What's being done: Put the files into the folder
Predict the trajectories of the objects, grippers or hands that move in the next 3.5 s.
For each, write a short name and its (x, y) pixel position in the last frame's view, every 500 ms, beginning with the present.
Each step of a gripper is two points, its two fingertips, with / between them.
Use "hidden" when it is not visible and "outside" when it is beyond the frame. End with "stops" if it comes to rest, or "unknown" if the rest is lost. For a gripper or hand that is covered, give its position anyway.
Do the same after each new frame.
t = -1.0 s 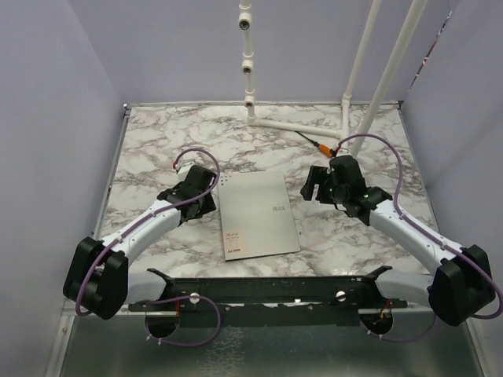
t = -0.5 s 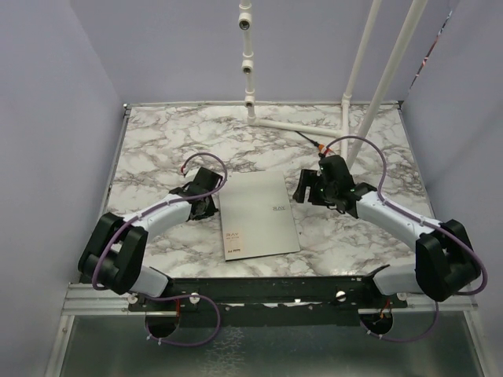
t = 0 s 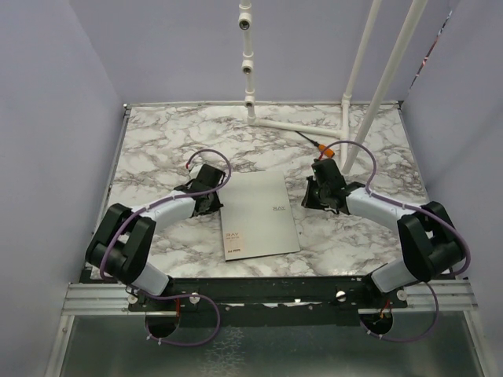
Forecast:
grey folder: (257, 214) (263, 215) (269, 217) stops
robot's left gripper: (215, 207)/(215, 207) (228, 203)/(228, 203) (233, 204)/(233, 204) (236, 207)/(236, 207) (226, 211)/(231, 210) (207, 188)/(232, 185) (196, 174)/(224, 172) (187, 170)/(216, 169)
robot's right gripper: (303, 204)/(303, 204) (303, 207)/(303, 207) (305, 210)/(305, 210) (308, 210)/(308, 210) (312, 201)/(318, 202) (317, 177)/(341, 179) (328, 174)/(356, 177) (343, 174)/(371, 178)

